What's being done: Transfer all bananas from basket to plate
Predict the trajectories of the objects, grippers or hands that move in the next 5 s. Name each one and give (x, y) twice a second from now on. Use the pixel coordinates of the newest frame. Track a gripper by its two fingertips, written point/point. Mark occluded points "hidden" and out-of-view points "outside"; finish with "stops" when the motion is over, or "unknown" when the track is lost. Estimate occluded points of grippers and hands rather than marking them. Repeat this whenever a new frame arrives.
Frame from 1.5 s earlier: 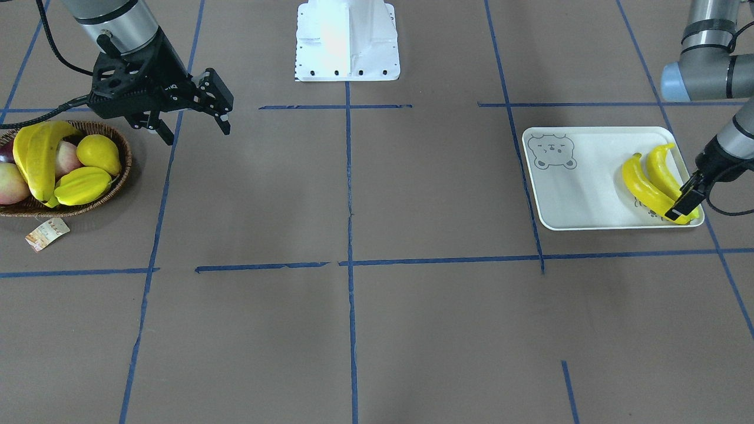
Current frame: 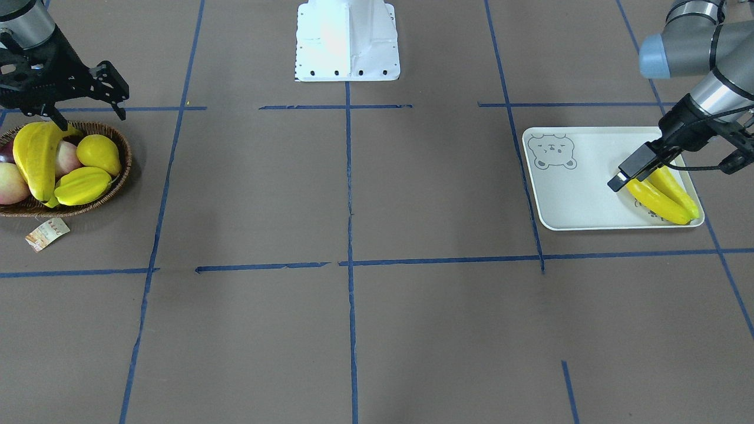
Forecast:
thick yellow banana: (42, 159) (42, 159) (42, 159) (42, 159) (42, 159) (43, 159) (44, 160) (46, 160) (50, 161) (53, 162) (98, 160)
robot's left gripper: (632, 180)/(608, 188) (629, 180)/(605, 188) (628, 180)/(604, 188) (622, 179)/(597, 187) (622, 180)/(597, 187) (618, 179)/(592, 187) (617, 179)/(591, 187) (616, 179)/(591, 187) (614, 179)/(588, 186) (581, 181)/(552, 183) (533, 180)/(501, 174)
robot's right gripper: (107, 114)/(54, 125) (80, 121)/(31, 128) (66, 132)/(21, 138) (67, 134)/(26, 139) (78, 135)/(41, 140) (77, 137)/(44, 141) (73, 139)/(52, 142) (69, 136)/(50, 139) (55, 127)/(36, 130) (65, 127)/(47, 133) (137, 143)/(121, 151)

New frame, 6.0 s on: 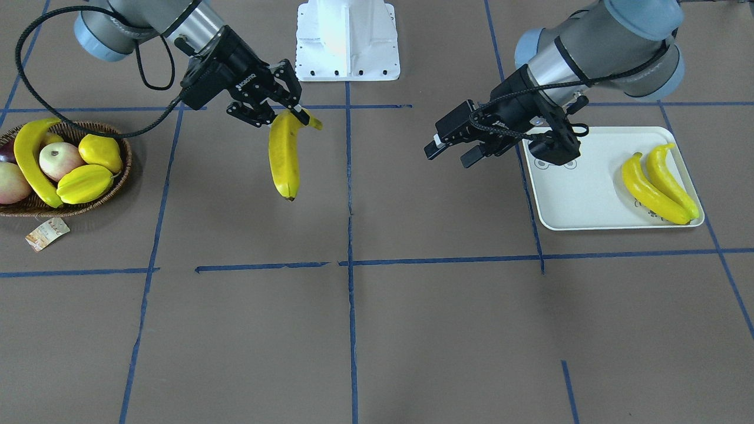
thick yellow banana: (285, 151) (328, 139) (337, 137) (341, 135) (344, 134) (346, 133) (346, 133) (346, 132) (346, 132) (386, 148) (431, 168)
robot's left gripper: (463, 165)/(429, 156) (420, 159)/(385, 151) (384, 157)/(347, 150) (366, 154)/(329, 146) (354, 154)/(324, 149) (349, 155)/(325, 151) (349, 155)/(326, 151) (344, 155)/(330, 153) (347, 157)/(333, 155) (367, 168)/(354, 167) (424, 198)/(412, 201)
robot's right gripper: (308, 123)/(293, 133) (353, 111)/(338, 122) (365, 107)/(350, 118) (366, 106)/(351, 117) (367, 105)/(352, 116) (368, 104)/(353, 115) (369, 103)/(353, 114) (368, 104)/(353, 115) (373, 94)/(338, 119) (368, 98)/(332, 123) (344, 105)/(304, 123)

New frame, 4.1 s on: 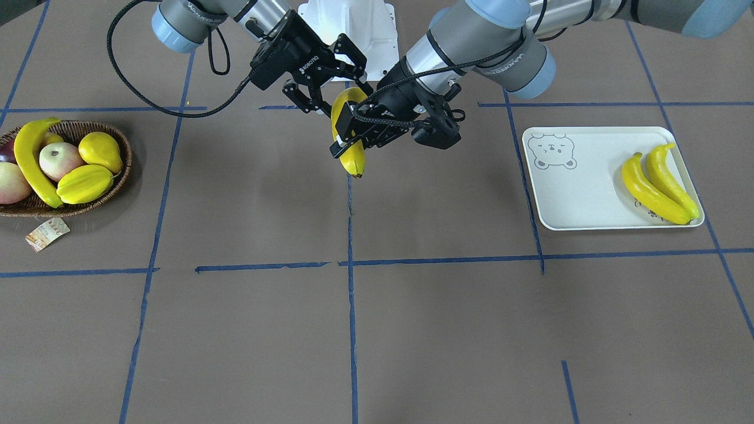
thick yellow banana: (346, 132) (392, 151) (437, 170) (493, 179) (554, 179) (604, 185) (622, 188) (625, 190) stops
robot's left gripper: (348, 157)/(334, 155) (373, 172)/(360, 172) (434, 201)/(422, 205) (505, 206)/(495, 212) (572, 201)/(564, 209) (631, 206)/(625, 217) (649, 213)/(645, 223) (656, 202)/(648, 219) (652, 190)/(640, 214) (611, 186)/(595, 203) (561, 181)/(544, 194)
robot's right gripper: (373, 94)/(337, 120) (367, 99)/(331, 124) (337, 107)/(296, 123) (284, 124)/(238, 131) (272, 126)/(225, 132) (272, 126)/(226, 131) (272, 125)/(226, 131) (272, 126)/(226, 132) (256, 130)/(209, 135) (224, 134)/(176, 140) (216, 136)/(166, 141)

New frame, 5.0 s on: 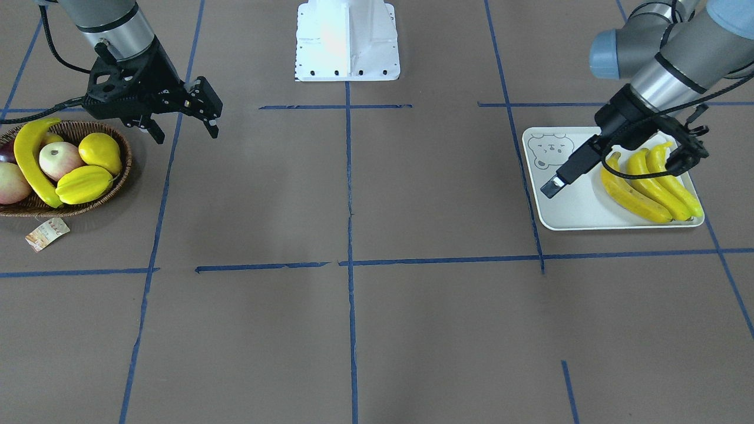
robot's left gripper: (556, 181)/(538, 194) (489, 188)/(464, 193) (455, 179)/(421, 178) (450, 176)/(409, 173) (443, 171)/(402, 168) stops
robot's right gripper: (216, 136)/(166, 141) (205, 138)/(155, 144) (159, 141)/(107, 150) (84, 131)/(28, 143) (43, 131)/outside (36, 140)/outside (36, 142)/outside (40, 143)/outside (42, 144)/outside (45, 146)/(4, 151) (40, 148)/(14, 151)

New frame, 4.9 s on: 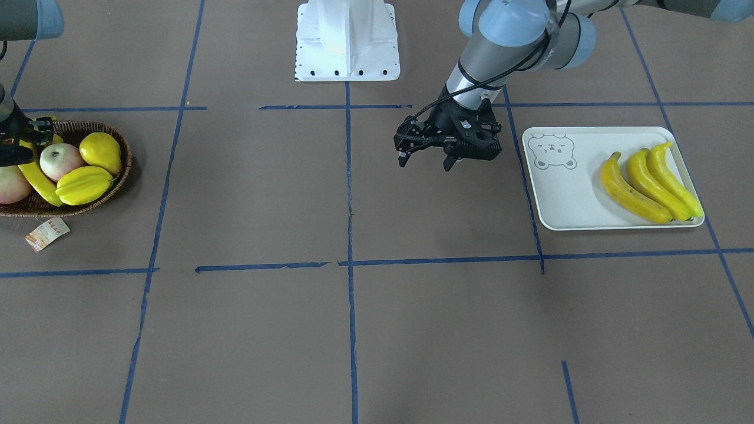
slender curved yellow banana: (32, 160) (33, 159) (33, 160) (29, 161) (12, 167) (58, 176) (120, 185) (185, 176) (250, 163) (300, 151) (312, 142)
robot's left gripper: (443, 169)/(402, 164) (443, 168)/(402, 164) (441, 167)/(400, 162) (440, 166)/(399, 162) (440, 166)/(399, 162) (437, 164)/(396, 160) (419, 151)/(380, 149) (406, 150)/(368, 146) (386, 155)/(351, 149) (369, 162)/(336, 154) (365, 175)/(331, 169)
robot's right gripper: (41, 148)/(13, 151) (39, 148)/(17, 151) (36, 149)/(15, 152) (20, 151)/outside (7, 153)/outside (41, 170)/(17, 172) (123, 175)/(102, 177) (206, 166)/(186, 169) (268, 153)/(250, 157) (308, 140)/(292, 146) (323, 129)/(307, 136)

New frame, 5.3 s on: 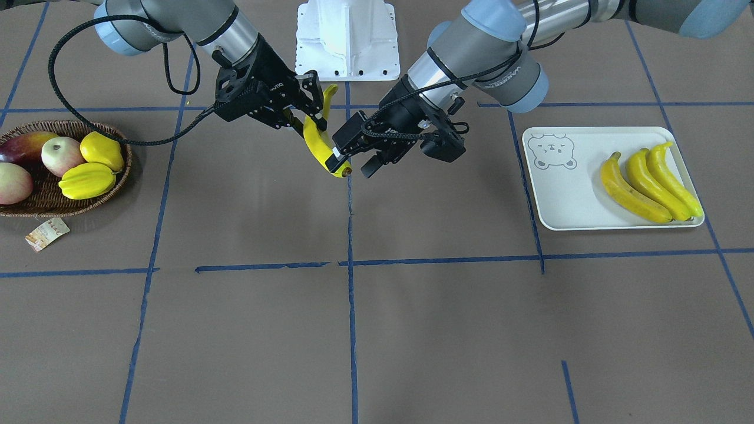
slender curved yellow banana: (320, 135) (326, 135) (329, 136) (330, 136) (335, 140) (344, 145) (352, 151) (391, 160) (456, 173) (524, 171) (584, 169)
robot's left gripper: (362, 175)/(329, 169) (357, 173)/(326, 168) (351, 173)/(325, 168) (345, 173)/(328, 170) (343, 172)/(328, 169) (346, 174)/(331, 172) (357, 182)/(342, 181) (400, 201)/(387, 201) (480, 211)/(470, 213) (582, 205)/(572, 206) (613, 205)/(605, 206)
robot's right gripper: (326, 128)/(310, 135) (332, 128)/(316, 135) (336, 128)/(320, 135) (336, 128)/(320, 135) (339, 128)/(316, 138) (344, 121)/(303, 139) (327, 114)/(286, 132) (286, 133)/(242, 144) (236, 144)/(187, 153) (206, 150)/(155, 159) (205, 150)/(154, 159)

